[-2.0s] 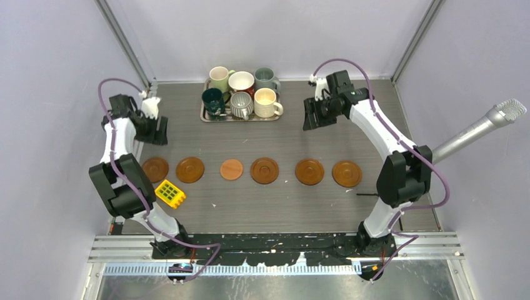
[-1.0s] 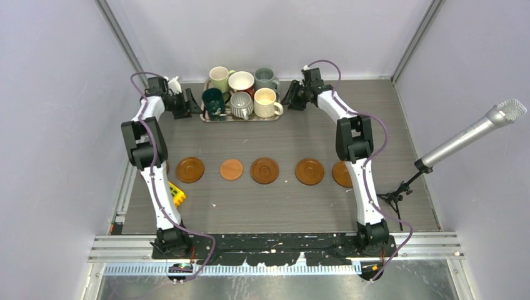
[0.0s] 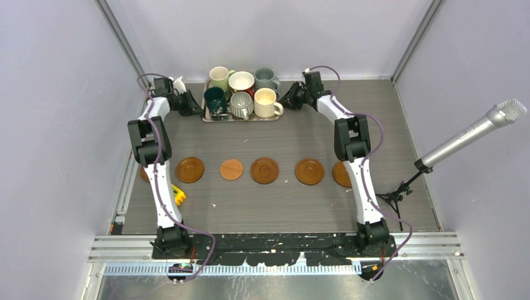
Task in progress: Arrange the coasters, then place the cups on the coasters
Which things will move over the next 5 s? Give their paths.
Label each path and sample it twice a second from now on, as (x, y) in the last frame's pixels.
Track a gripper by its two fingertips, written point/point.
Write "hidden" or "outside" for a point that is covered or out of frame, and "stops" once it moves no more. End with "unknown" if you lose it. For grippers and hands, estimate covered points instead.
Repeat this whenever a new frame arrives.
metal tray: (241, 100) (244, 104) (251, 116) stops
cream mug: (267, 103) (269, 109) (278, 122) (280, 124) (280, 124) (280, 124) (280, 124) (279, 124) (278, 123) (288, 126) (304, 143)
ribbed grey cup: (241, 105) (243, 109) (252, 123) stops
smooth grey mug: (266, 80) (270, 85) (277, 97) stops
red cup with white interior: (242, 85) (246, 88) (252, 101) stops
light green mug: (220, 79) (224, 82) (230, 94) stops
dark teal mug: (216, 100) (218, 104) (224, 117) stops
robot's left gripper: (204, 113)/(205, 112) (206, 115)/(207, 114) (211, 129)/(213, 129) (209, 134)/(215, 133) (185, 126)/(203, 125) (188, 146)/(207, 151) stops
robot's right gripper: (276, 105)/(279, 106) (280, 112)/(281, 113) (289, 124)/(291, 125) (292, 125)/(300, 128) (295, 113)/(306, 115) (288, 133)/(300, 126) (291, 136)/(302, 128) (289, 133)/(295, 128) (290, 133)/(293, 131) (299, 131)/(302, 129) (315, 147)/(319, 145)

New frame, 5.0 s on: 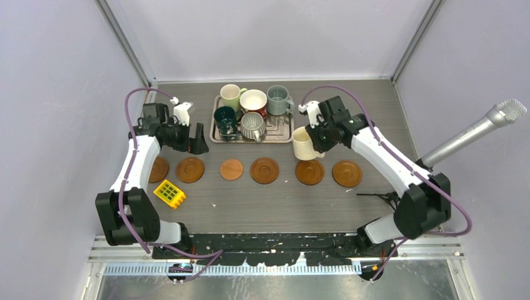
cream mug: (306, 144) (327, 155) (345, 166) (345, 165) (348, 167) stops
robot's right gripper: (316, 148)/(319, 146) (336, 161)/(340, 159) (354, 171)/(358, 169) (355, 171)/(359, 169) (358, 177)/(362, 175) (360, 186)/(365, 183) (358, 181)/(362, 179) (358, 183)/(366, 179) (359, 183)/(370, 177) (353, 171)/(367, 163) (309, 147)/(322, 136)

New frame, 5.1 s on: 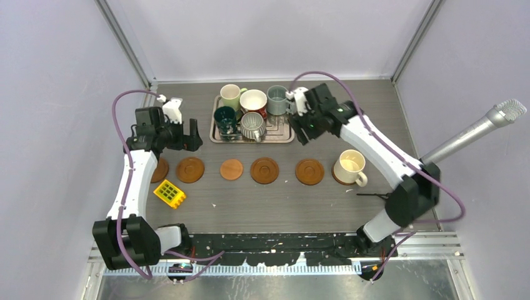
ribbed grey cup: (253, 126) (253, 126) (254, 126) (256, 126) (265, 130) (281, 141) (298, 153) (308, 161) (309, 164) stops
robot's right gripper: (299, 139)/(313, 129) (260, 135)/(274, 130) (255, 137)/(264, 134) (258, 138)/(262, 136) (268, 139)/(272, 137) (280, 139)/(285, 138) (308, 158)/(312, 157) (314, 175)/(318, 173) stops

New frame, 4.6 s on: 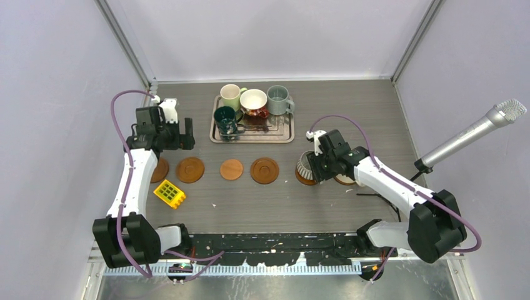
smooth grey mug: (279, 99) (279, 99) (279, 99) (279, 99) (279, 99) (279, 99) (279, 99) (279, 99) (280, 103) (279, 116) (279, 124)
robot's left gripper: (170, 140)/(194, 141) (169, 139)/(194, 139) (169, 138)/(194, 139) (170, 139)/(194, 140) (173, 139)/(196, 142) (177, 138)/(200, 142) stops
robot's right gripper: (314, 177)/(322, 173) (316, 177)/(323, 173) (319, 178)/(323, 176) (313, 175)/(327, 165) (284, 126)/(302, 118) (284, 113)/(301, 104) (287, 114)/(303, 104) (285, 109)/(297, 102) (286, 112)/(290, 110) (290, 129)/(294, 127) (289, 135)/(296, 130)

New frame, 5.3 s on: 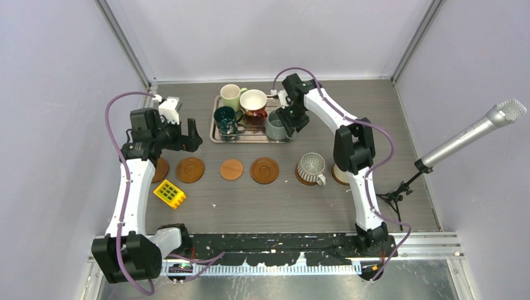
smooth grey mug: (278, 125) (278, 125) (277, 127) (272, 136) (266, 148) (263, 160) (264, 162) (265, 166) stops
robot's right gripper: (289, 136)/(296, 132) (289, 135)/(292, 133) (289, 137)/(292, 135) (284, 140)/(287, 138) (277, 153)/(280, 151) (273, 167)/(276, 164) (275, 172)/(278, 170) (276, 178)/(282, 173) stops

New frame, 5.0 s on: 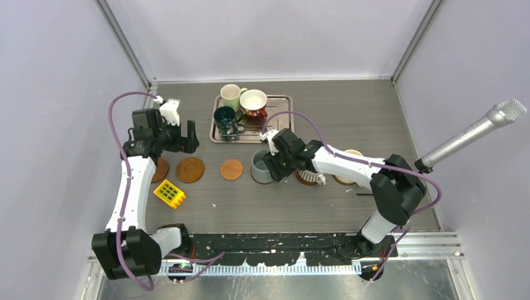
red cup with white interior: (254, 104) (254, 104) (254, 104) (254, 104) (254, 104) (254, 104) (255, 104) (257, 104) (258, 104) (252, 100) (230, 116)
robot's left gripper: (175, 139)/(198, 142) (175, 140)/(199, 144) (177, 140)/(199, 144) (184, 134)/(204, 142) (187, 129)/(207, 136) (186, 133)/(206, 140) (186, 133)/(207, 140) (187, 133)/(207, 140) (186, 133)/(206, 140) (185, 133)/(206, 140) (177, 132)/(200, 135)
robot's right gripper: (272, 177)/(282, 169) (273, 178)/(283, 171) (270, 179)/(283, 168) (270, 159)/(284, 146) (271, 120)/(285, 113) (262, 120)/(273, 114) (260, 117)/(267, 113) (262, 116)/(265, 114) (265, 116)/(268, 115) (261, 112)/(265, 110) (238, 129)/(242, 127)

